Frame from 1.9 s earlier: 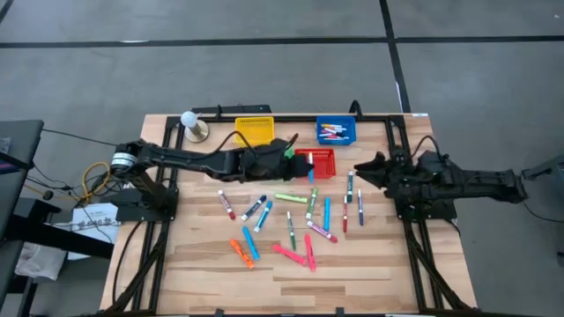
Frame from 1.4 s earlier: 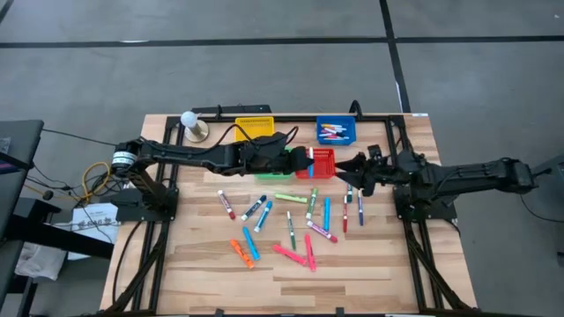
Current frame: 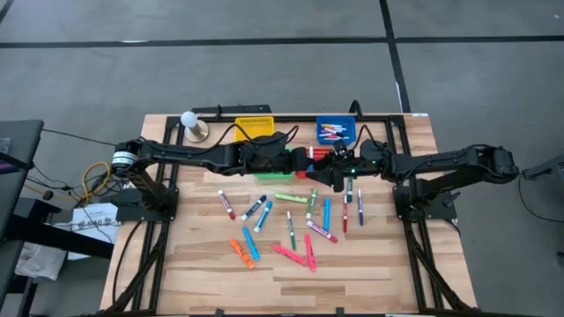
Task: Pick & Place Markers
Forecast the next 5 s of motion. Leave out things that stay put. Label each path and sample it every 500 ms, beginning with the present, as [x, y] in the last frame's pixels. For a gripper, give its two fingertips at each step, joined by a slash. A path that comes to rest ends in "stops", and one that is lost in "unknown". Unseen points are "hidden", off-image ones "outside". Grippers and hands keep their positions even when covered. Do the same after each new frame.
white marker with light blue cap: [311, 162] [311, 162] [311, 162] [311, 163] [311, 163] [316, 152] [327, 133] [333, 123] [333, 122] [333, 127] [334, 130]
robot's left gripper: [311, 161]/[313, 161] [311, 161]/[313, 161] [311, 161]/[313, 161] [309, 163]/[315, 163] [303, 156]/[312, 158] [284, 138]/[293, 144] [265, 134]/[276, 141] [253, 144]/[263, 150] [233, 145]/[240, 152] [226, 148]/[233, 155] [226, 148]/[233, 156]
robot's right gripper: [305, 174]/[305, 166] [306, 172]/[306, 168] [306, 171]/[306, 170] [306, 171]/[306, 170] [306, 172]/[306, 171] [309, 160]/[309, 159] [323, 139]/[323, 139] [332, 125]/[333, 124] [333, 127]/[334, 126] [339, 129]/[340, 127] [340, 132]/[341, 130]

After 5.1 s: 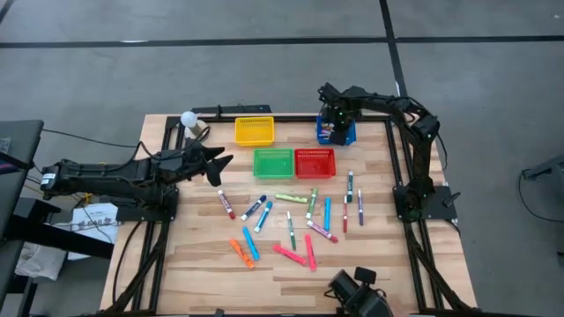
robot's left gripper: [226, 148]/[233, 156] [226, 148]/[233, 156] [226, 148]/[233, 156] [226, 148]/[233, 155] [226, 148]/[233, 155] [231, 155]/[236, 164] [231, 155]/[236, 165] [231, 159]/[236, 169] stops
robot's right gripper: [340, 132]/[341, 130] [340, 133]/[341, 131] [341, 134]/[343, 127] [336, 126]/[338, 119] [327, 127]/[329, 121] [331, 151]/[333, 144] [341, 182]/[345, 176] [345, 195]/[351, 189] [355, 197]/[364, 190] [355, 210]/[365, 203] [355, 214]/[365, 209]

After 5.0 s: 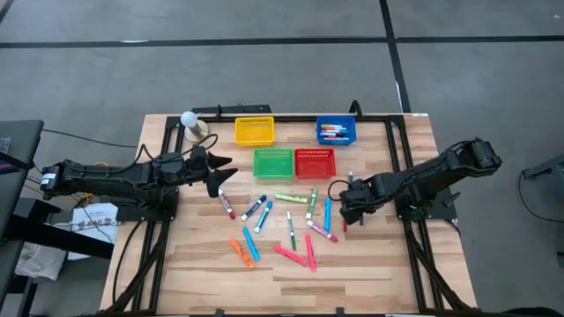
thin marker with dark blue cap: [360, 208] [361, 207] [361, 207] hidden hidden hidden [341, 168] [330, 167] [326, 161] [318, 151] [312, 148]
robot's right gripper: [355, 214]/[365, 209] [359, 214]/[368, 209] [362, 212]/[365, 211] [363, 209]/[364, 208] [369, 206]/[371, 205] [365, 191]/[367, 190] [348, 174]/[349, 172] [336, 173]/[337, 171] [331, 166]/[332, 165] [322, 155]/[323, 153] [316, 150]/[316, 148]

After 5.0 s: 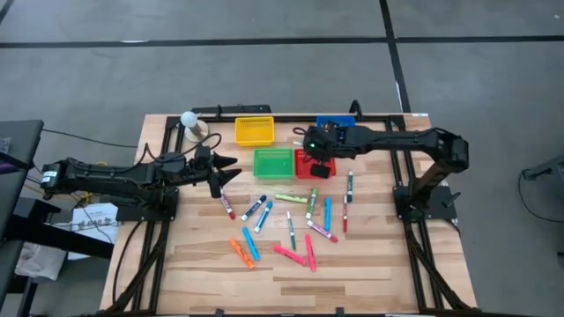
thin marker with dark blue cap: [312, 148] [312, 157] [311, 162] [311, 166] stops
robot's right gripper: [316, 150]/[316, 148] [319, 155]/[320, 153] [318, 163]/[319, 161] [320, 163]/[320, 161] [320, 165]/[320, 160] [319, 159]/[320, 154] [315, 187]/[316, 182] [320, 217]/[321, 212] [306, 217]/[308, 212] [301, 223]/[304, 219] [294, 224]/[297, 220]

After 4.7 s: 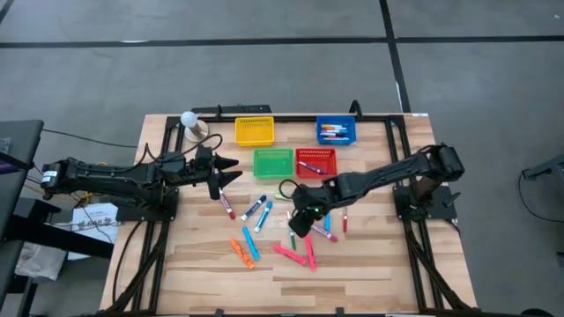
thin marker with green cap: [291, 231] [291, 231] [291, 231] [291, 231] [291, 231] [293, 228] [295, 226] [295, 217] [310, 185] [320, 163] [319, 156]
pink highlighter: [310, 253] [310, 253] [310, 253] [310, 253] [310, 253] [313, 252] [323, 252] stops
robot's right gripper: [298, 222]/[301, 219] [293, 227]/[298, 221] [288, 226]/[296, 218] [287, 228]/[295, 221] [287, 231]/[294, 223] [291, 225]/[294, 222] [289, 222]/[290, 221] [284, 214]/[286, 213] [302, 179]/[303, 177] [316, 158]/[317, 157] [313, 154]/[313, 152]

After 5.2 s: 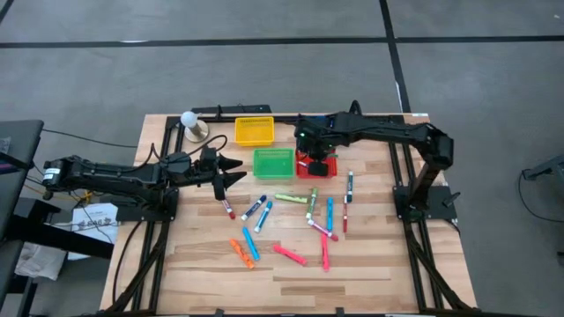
thin marker with green cap: [318, 153] [316, 156] [313, 158] [313, 161] [314, 164] stops
robot's right gripper: [312, 154]/[312, 152] [310, 160]/[311, 158] [308, 159]/[308, 157] [308, 161]/[308, 158] [313, 165]/[314, 161] [322, 183]/[324, 178] [343, 205]/[347, 201] [346, 214]/[350, 212] [343, 215]/[347, 213] stops

